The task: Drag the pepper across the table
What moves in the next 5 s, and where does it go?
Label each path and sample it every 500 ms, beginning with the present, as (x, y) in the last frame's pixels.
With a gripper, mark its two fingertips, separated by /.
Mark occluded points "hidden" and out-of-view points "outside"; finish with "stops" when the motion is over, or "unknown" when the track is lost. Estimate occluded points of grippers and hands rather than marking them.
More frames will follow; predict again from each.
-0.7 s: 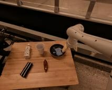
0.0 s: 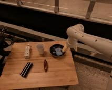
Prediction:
robot's right gripper: (63, 52)/(75, 50) (63, 52)/(75, 50) (63, 52)/(75, 50) (63, 52)/(75, 50) (63, 52)/(75, 50) (61, 53)/(73, 51) (58, 55)/(70, 52) (56, 56)/(68, 53) (53, 58)/(65, 54) (51, 61)/(62, 56) (48, 62)/(60, 56)

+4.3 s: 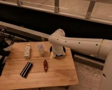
robot's right gripper: (52, 59)/(63, 54) (49, 62)/(61, 57) (47, 62)/(59, 57) (47, 62)/(58, 57) (40, 60)/(52, 56) (40, 62)/(51, 58) (38, 62)/(49, 58) (39, 65)/(50, 61) (39, 66)/(50, 62) (42, 66)/(48, 64) (45, 64)/(45, 64)

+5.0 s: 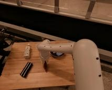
dark red pepper: (45, 66) (47, 66) (49, 66) (51, 65) (53, 65) (55, 65) (56, 65) (58, 65) (60, 65) (62, 65) (64, 65)
robot's right gripper: (45, 64)/(45, 64) (44, 65)/(44, 64) (43, 65)/(44, 64) (43, 65)/(44, 64) (49, 61)/(50, 61) (59, 62)/(60, 62) (60, 63)/(61, 63) (61, 63)/(62, 63) (62, 63)/(63, 63) (62, 63)/(63, 63) (63, 63)/(64, 63)

